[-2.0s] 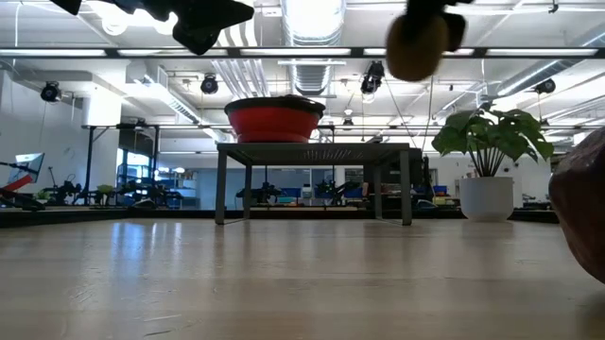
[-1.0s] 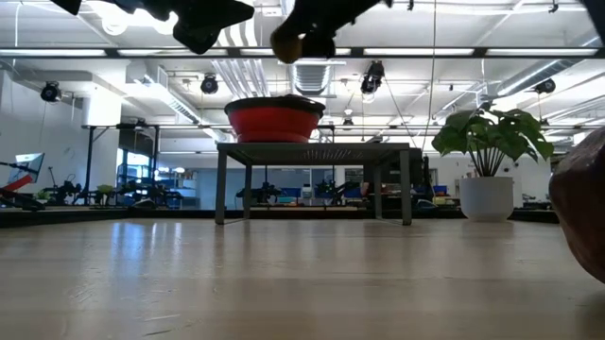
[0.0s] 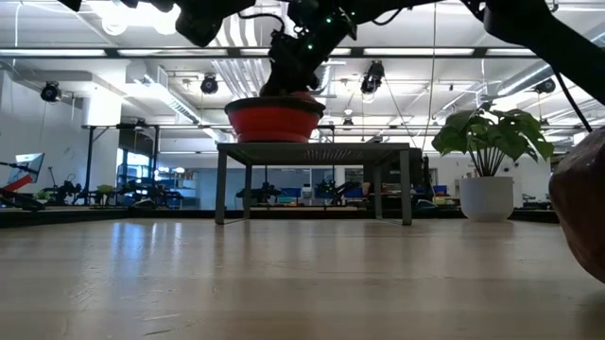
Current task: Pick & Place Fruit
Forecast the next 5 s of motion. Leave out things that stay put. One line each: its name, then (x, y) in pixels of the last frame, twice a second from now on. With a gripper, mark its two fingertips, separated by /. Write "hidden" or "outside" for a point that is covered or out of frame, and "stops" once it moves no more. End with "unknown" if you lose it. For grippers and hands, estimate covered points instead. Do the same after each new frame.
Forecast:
robot's left gripper: outside (252, 2)/outside (252, 3)/outside (254, 11)/outside (254, 11)/outside (254, 12)/outside (253, 15)/outside (252, 17)/outside (252, 18)/outside (252, 18)/outside (259, 26)/(256, 14)
robot's right gripper: (264, 97)/(277, 102) (266, 82)/(278, 85) (329, 28)/(332, 48) outside outside outside outside outside outside outside (600, 83)/(592, 95)

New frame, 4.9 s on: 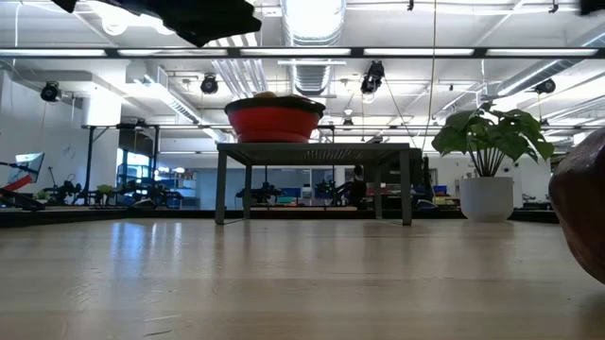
robot's right gripper: outside (410, 40)/(409, 49) (333, 57)/(335, 63) (300, 92)/(304, 96) (302, 97)/(308, 103) (354, 55)/(356, 69) outside/(452, 19) outside outside outside outside

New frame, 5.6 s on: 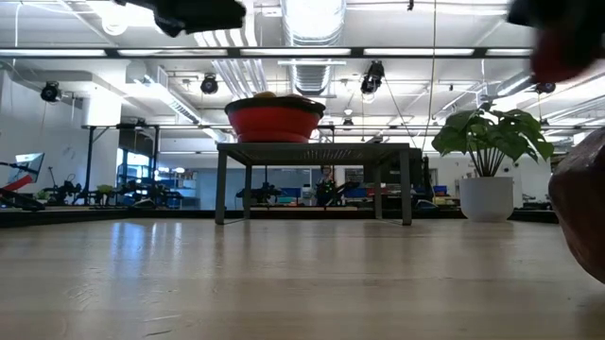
small red fruit: (560, 55) (360, 24) (300, 49) (278, 82) (276, 92) stops
robot's left gripper: (243, 21)/(245, 9) (222, 22)/(225, 11) (221, 22)/(224, 11) (221, 25)/(223, 15) (220, 27)/(222, 18) (220, 27)/(222, 18) (220, 27)/(222, 18) (220, 27)/(222, 17) (222, 23)/(224, 11) stops
robot's right gripper: (571, 73)/(542, 87) (351, 29)/(354, 40) (288, 52)/(296, 57) (267, 84)/(277, 87) (261, 104)/(271, 105) (261, 96)/(275, 98) (285, 55)/(293, 63) outside/(389, 8) outside outside outside

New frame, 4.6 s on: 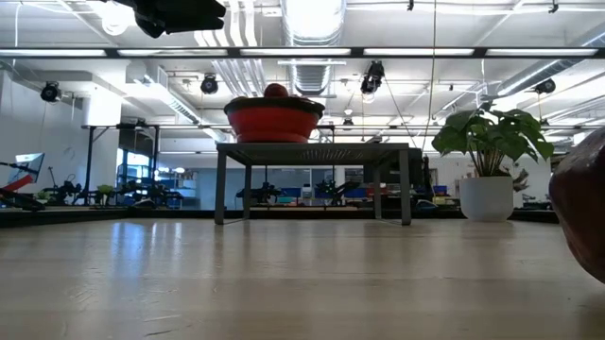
dark red apple: (601, 205) (601, 205) (601, 205) (600, 206) (594, 200) (522, 95) (411, 25) (316, 17) (290, 27) (281, 34) (273, 39)
robot's left gripper: (221, 23)/(224, 11) (222, 22)/(224, 10) (222, 22)/(224, 9) (222, 21)/(224, 9) (222, 21)/(224, 9) (221, 24)/(224, 12) (221, 25)/(223, 13) (212, 30)/(214, 19) (210, 33)/(211, 22) (209, 35)/(210, 25) (211, 30)/(212, 20)
robot's right gripper: outside outside outside/(518, 71) outside/(521, 174) outside/(531, 265) outside/(512, 173) (420, 56)/(371, 65) (313, 38)/(303, 45) (281, 52)/(284, 53) (275, 57)/(284, 59) (255, 38)/(266, 42)

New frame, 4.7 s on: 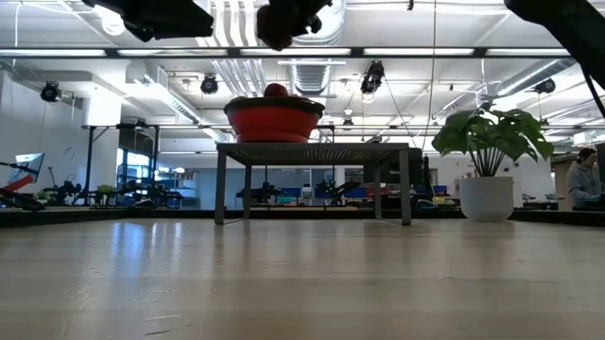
dark red apple: (276, 28) (270, 46) (264, 78) (265, 87) (264, 87) (263, 88) (261, 89) (259, 89) (260, 88) (262, 80) (259, 86)
robot's right gripper: (260, 38)/(272, 41) (254, 52)/(266, 56) (250, 87)/(262, 88) (252, 99)/(263, 100) (253, 98)/(267, 99) (254, 92)/(266, 94) (255, 94)/(269, 96) (256, 93)/(268, 95) (258, 96)/(271, 99) (260, 88)/(272, 90) (263, 89)/(274, 91)

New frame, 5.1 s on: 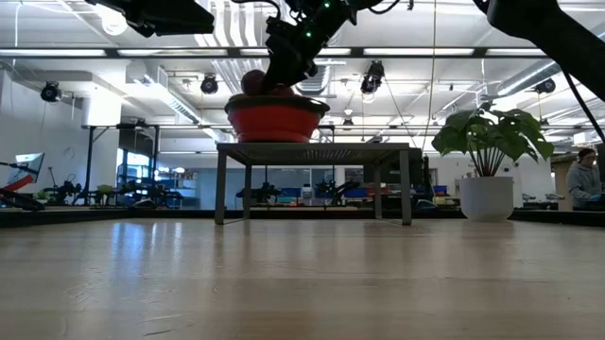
robot's left gripper: (212, 28)/(213, 19) (212, 28)/(213, 19) (212, 28)/(213, 20) (212, 28)/(212, 20) (212, 28)/(212, 20) (212, 28)/(212, 20) (212, 29)/(212, 21) (208, 29)/(208, 20) (185, 40)/(181, 30) (151, 29)/(151, 29) (137, 35)/(137, 35)
robot's right gripper: (263, 89)/(274, 91) (262, 88)/(274, 91) (262, 86)/(273, 89) (263, 82)/(273, 86) (265, 83)/(275, 87) (272, 76)/(281, 81) (279, 60)/(284, 64) (303, 44)/(304, 49) (309, 17)/(309, 17) (353, 5)/(353, 5) (428, 15)/(428, 15)

